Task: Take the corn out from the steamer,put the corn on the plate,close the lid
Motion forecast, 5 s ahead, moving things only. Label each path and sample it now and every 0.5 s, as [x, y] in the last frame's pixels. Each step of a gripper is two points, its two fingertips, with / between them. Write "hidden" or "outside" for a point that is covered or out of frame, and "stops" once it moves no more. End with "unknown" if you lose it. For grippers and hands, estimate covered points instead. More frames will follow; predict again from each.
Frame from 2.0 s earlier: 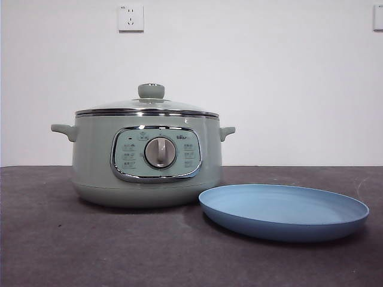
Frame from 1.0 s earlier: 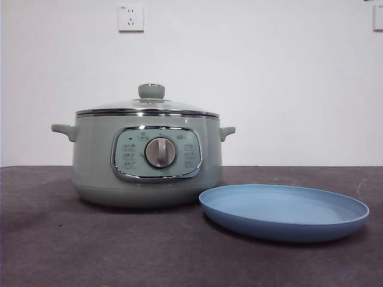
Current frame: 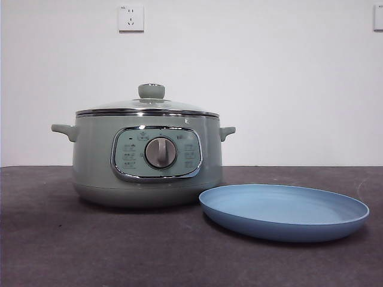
glass lid with knob: [147, 105] [147, 105] [147, 105] [147, 105] [147, 105] [147, 105] [147, 105] [147, 105] [145, 90] [140, 53] hidden
left gripper: outside outside outside [109, 36]/[145, 14] [130, 76]/[166, 64] [137, 98]/[173, 92] [135, 99]/[167, 97] [141, 97]/[163, 97] [138, 79]/[161, 79] [130, 35]/[155, 34] outside

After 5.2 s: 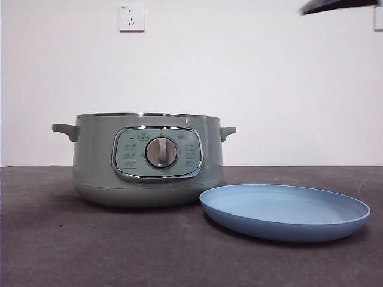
yellow corn cob: hidden hidden hidden hidden hidden [165, 54] hidden [303, 90] [288, 200] [291, 202] [287, 202]
right gripper: [272, 0]/[300, 13] [179, 15]/[224, 55] [127, 92]/[177, 104] [118, 144]/[169, 144] [132, 162]/[163, 161] [147, 59]/[177, 51] outside [273, 99]/[313, 86] [262, 203]/[291, 193] [264, 204]/[295, 194] [256, 136]/[316, 151]

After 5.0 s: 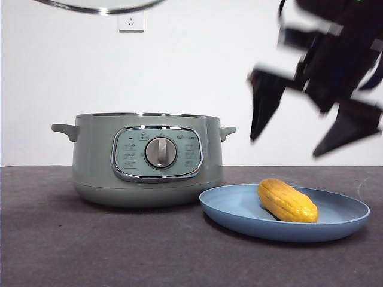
glass lid with knob: [99, 1] [129, 24] [151, 74] [158, 95] [150, 103] [148, 105] stops
left gripper: outside outside [145, 59]/[169, 59] [152, 78]/[175, 78] [143, 95]/[165, 94] [141, 98]/[163, 97] [141, 98]/[163, 97] [136, 98]/[168, 95] [123, 66]/[157, 55] [94, 22]/[129, 0] outside
right gripper: [253, 142]/[314, 157] [327, 8]/[354, 23] outside outside outside outside outside outside outside outside outside

